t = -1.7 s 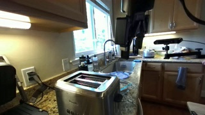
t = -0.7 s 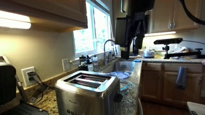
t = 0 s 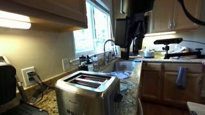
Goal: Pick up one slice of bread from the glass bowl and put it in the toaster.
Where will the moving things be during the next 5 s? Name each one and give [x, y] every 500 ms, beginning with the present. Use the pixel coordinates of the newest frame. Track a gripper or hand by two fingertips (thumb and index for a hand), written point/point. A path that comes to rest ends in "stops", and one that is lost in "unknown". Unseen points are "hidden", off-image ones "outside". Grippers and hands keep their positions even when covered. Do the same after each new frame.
gripper: [137, 49]/[125, 59] [137, 47]/[124, 56] [137, 47]/[124, 56] [136, 50]/[123, 57] [133, 54]/[121, 60] [132, 58]/[120, 64] [129, 61]/[117, 67] [125, 64]/[113, 69] [124, 66]/[113, 70] [123, 69]/[112, 74] [123, 72]/[112, 77]

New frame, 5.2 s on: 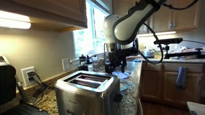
clear plastic bag: [183, 52] [183, 52] [184, 52] [187, 51] [191, 50] [194, 47] [192, 47] [188, 47] [189, 50] stops
human hand on the left: [188, 52]/[185, 51] [189, 52]/[185, 51] [189, 52]/[186, 50] [191, 51]/[188, 50] [195, 49]/[192, 47] [194, 47]/[191, 46] [194, 42]/[191, 40] [187, 41]/[184, 40] [189, 50]/[185, 50] stops
gripper: [122, 72]/[112, 77] [118, 73]/[108, 77] [117, 75]/[107, 80] [117, 78]/[108, 83] [117, 79]/[108, 84] [118, 79]/[109, 84] [118, 78]/[110, 83] [117, 79]/[108, 85] [117, 81]/[108, 86] [115, 83]/[110, 86] [113, 84]/[112, 84]

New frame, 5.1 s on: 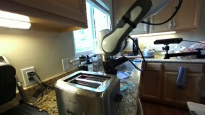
slice of bread: hidden hidden [109, 72] [109, 62] [106, 58] [100, 57] [96, 61] [91, 64] [87, 68] [86, 71] [87, 73]
clear plastic bag: [189, 51] [189, 51] [189, 51] [190, 51] [190, 50] [189, 49] [188, 49] [186, 49] [185, 49] stops
human hand on the left: [189, 50]/[185, 51] [190, 51]/[186, 51] [190, 51]/[186, 51] [190, 52]/[186, 52] [190, 51]/[186, 52] [190, 52]/[186, 53] [188, 53]/[185, 53] [189, 54]/[185, 54] [190, 55]/[186, 55] [186, 54]/[183, 54] [181, 54]/[177, 54]
gripper: [113, 83]/[112, 84] [109, 78]/[108, 79] [108, 67]/[107, 68] [109, 57]/[107, 57] [105, 53]/[104, 53] [99, 52]/[97, 53] [95, 55]/[93, 56] [90, 59]/[88, 60] [85, 62]/[84, 63] [84, 67]/[82, 68] [84, 70]/[82, 72]

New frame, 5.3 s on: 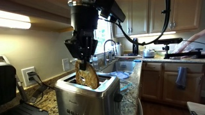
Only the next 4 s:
slice of bread: [87, 75] [89, 74] [90, 73] [92, 73] [91, 72] [86, 73] [84, 74] [84, 76] [84, 88]
human hand on the left: [177, 54]/[174, 53] [179, 52]/[176, 51] [181, 51]/[178, 48] [178, 52]/[174, 49] [186, 42]/[183, 40] [192, 41]/[188, 40] [197, 42]/[194, 39] [197, 42]/[195, 40] [198, 42]/[196, 40]
gripper: [85, 69]/[83, 70] [87, 65]/[85, 66] [89, 66]/[87, 67] [89, 67]/[88, 68] [90, 67]/[88, 68] [84, 68]/[83, 69] [83, 68]/[81, 69] [83, 69]/[81, 70] [84, 68]/[79, 71]

